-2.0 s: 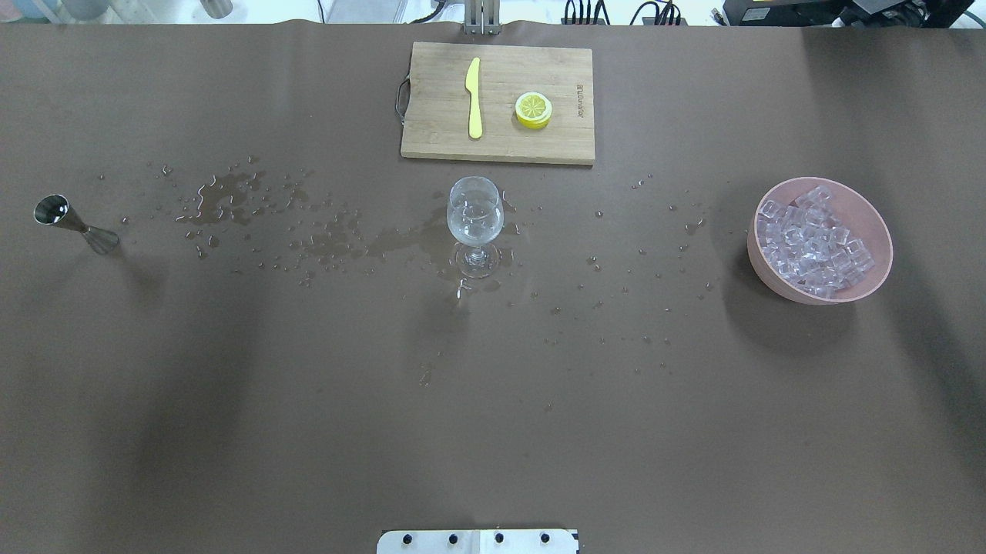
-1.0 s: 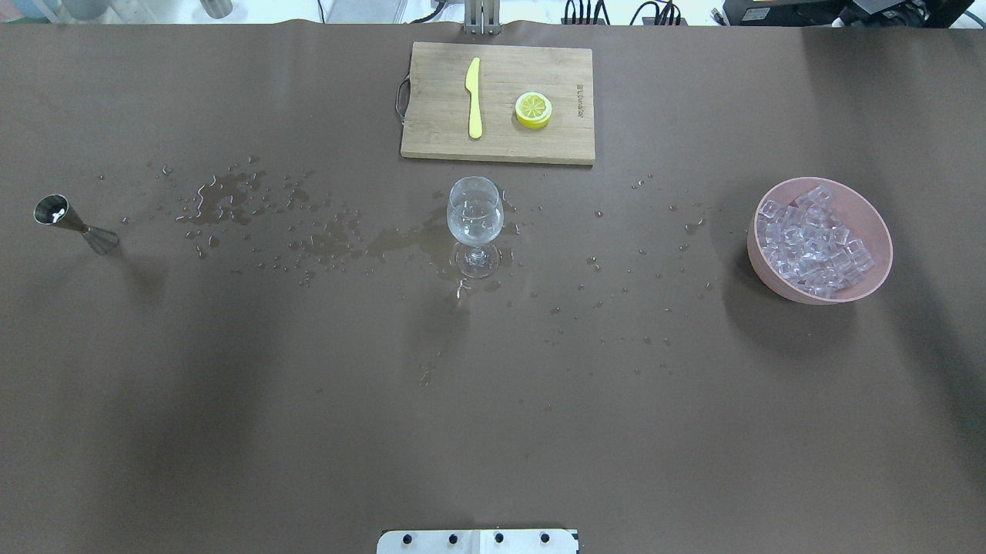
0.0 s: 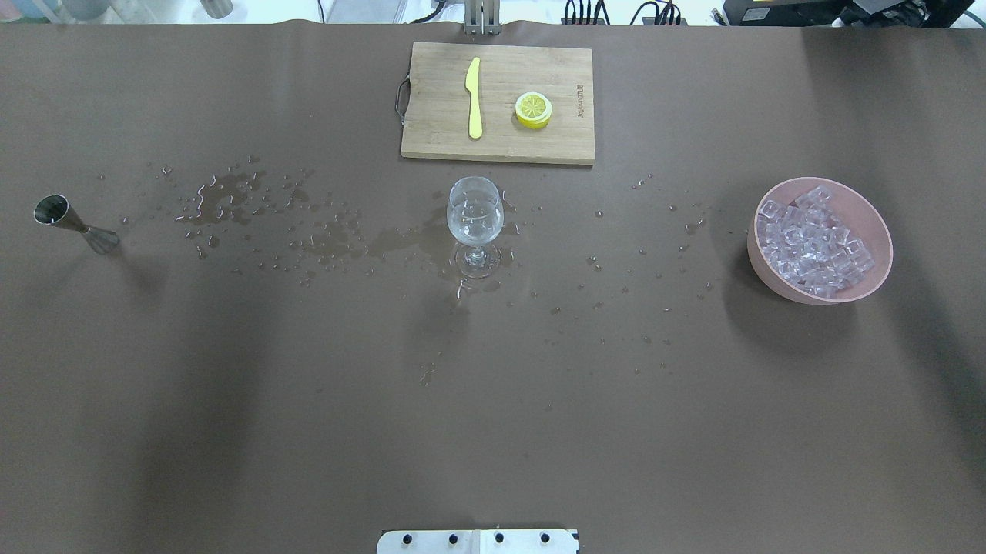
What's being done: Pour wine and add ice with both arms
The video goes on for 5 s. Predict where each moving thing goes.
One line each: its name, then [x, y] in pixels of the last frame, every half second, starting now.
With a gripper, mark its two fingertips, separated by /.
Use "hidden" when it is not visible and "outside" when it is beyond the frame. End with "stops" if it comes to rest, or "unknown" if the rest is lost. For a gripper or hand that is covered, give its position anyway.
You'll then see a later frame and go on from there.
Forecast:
robot's left gripper: outside outside outside outside outside outside/[10, 232] outside/[34, 241] outside/[38, 234] [15, 221]/[69, 232] [61, 216]/[112, 228] [68, 216]/[113, 226]

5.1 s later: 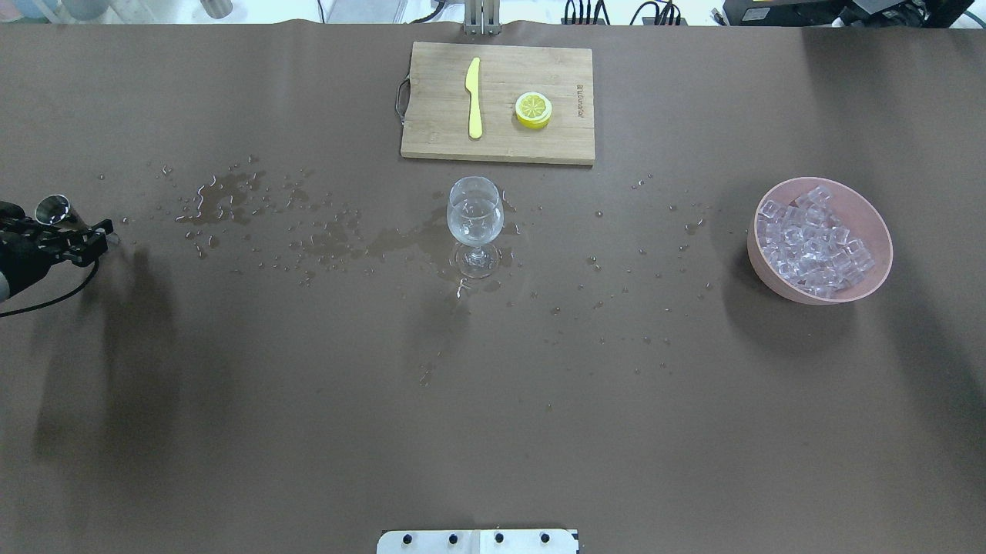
steel jigger: [77, 225] [78, 217] [128, 186] [244, 148] [380, 183] [428, 200] [436, 196] [425, 187] [414, 176] stops
robot's left gripper: [69, 216]/[112, 225] [88, 214]/[100, 217] [135, 178]/[148, 182] [265, 147]/[278, 151] [388, 186]/[402, 193] [430, 199]/[442, 209] [433, 192]/[443, 204] [425, 176]/[434, 190] [412, 165]/[420, 179] stops

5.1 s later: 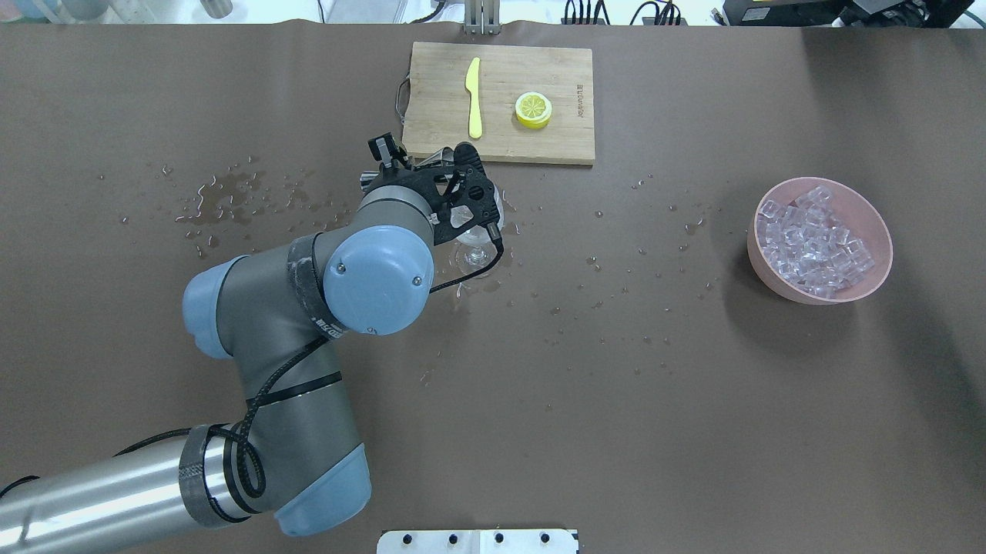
steel jigger: [410, 172] [419, 167] [419, 165] [389, 163] [348, 161] [300, 157] [165, 160] [83, 178] [76, 188] [81, 194] [85, 198]
robot's left gripper: [408, 163]/[414, 177] [417, 156]/[421, 172] [414, 154]/[416, 170] [415, 148]/[416, 165] [383, 133]/[387, 150] [283, 141]/[296, 153] [153, 151]/[166, 159] [95, 177]/[107, 183] [82, 183]/[94, 188] [78, 187]/[94, 193] [57, 187]/[104, 206]
robot's right gripper: outside outside outside [981, 172]/outside [974, 170]/outside [966, 166]/outside [957, 163]/outside [964, 163]/outside [967, 168]/outside [966, 169]/outside [957, 174]/outside

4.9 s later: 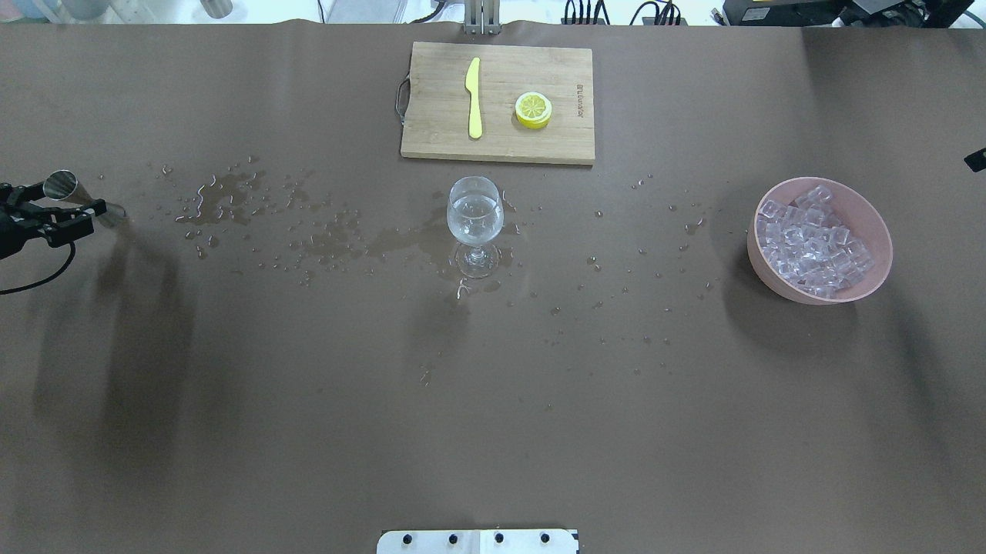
clear ice cube: [806, 260] [806, 260] [806, 260] [806, 260] [806, 260] [806, 260] [807, 261] [808, 263] [798, 258] [808, 239] [774, 214]
robot's left gripper: [61, 186]/[103, 203] [46, 178]/[93, 196] outside/[25, 170] outside outside outside stops
robot's right gripper: [958, 172]/outside [950, 177]/outside [948, 178]/[984, 148] [940, 176]/[975, 146] [889, 174]/[930, 150] [849, 226]/[893, 207] [798, 259]/[845, 245] [794, 269]/[830, 259] [783, 262]/[795, 259] [790, 247]/[801, 244] [768, 214]/[780, 212]

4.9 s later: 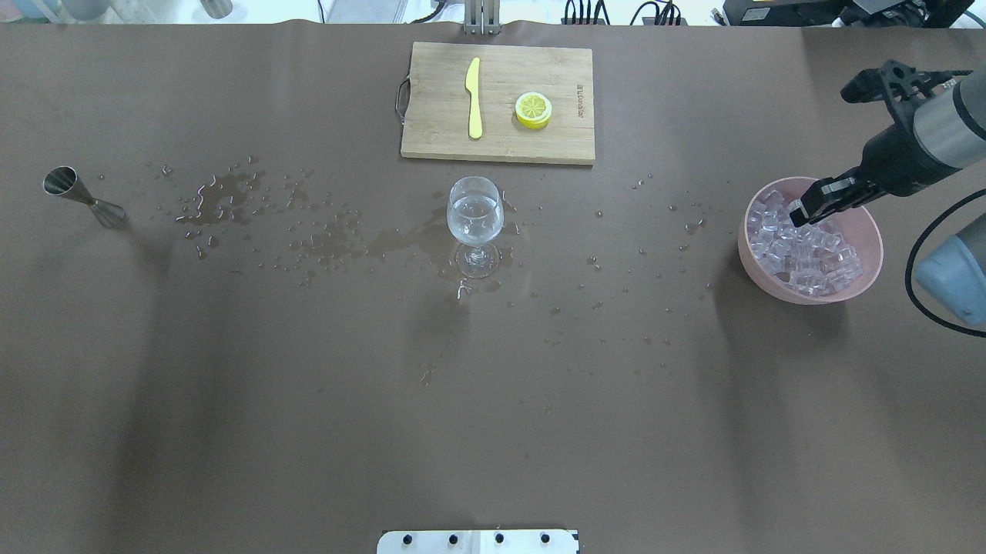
clear ice cube: [803, 218] [650, 192] [490, 183] [475, 186] [463, 190] [465, 203] [472, 214] stops
robot's right gripper: [782, 222]/[794, 220] [636, 189]/[652, 188] [476, 178]/[494, 181] [440, 178]/[458, 181] [446, 181]/[463, 185] [449, 181]/[468, 185] [445, 169]/[511, 182] [604, 168]/[667, 172] [838, 178]/[892, 168] outside outside

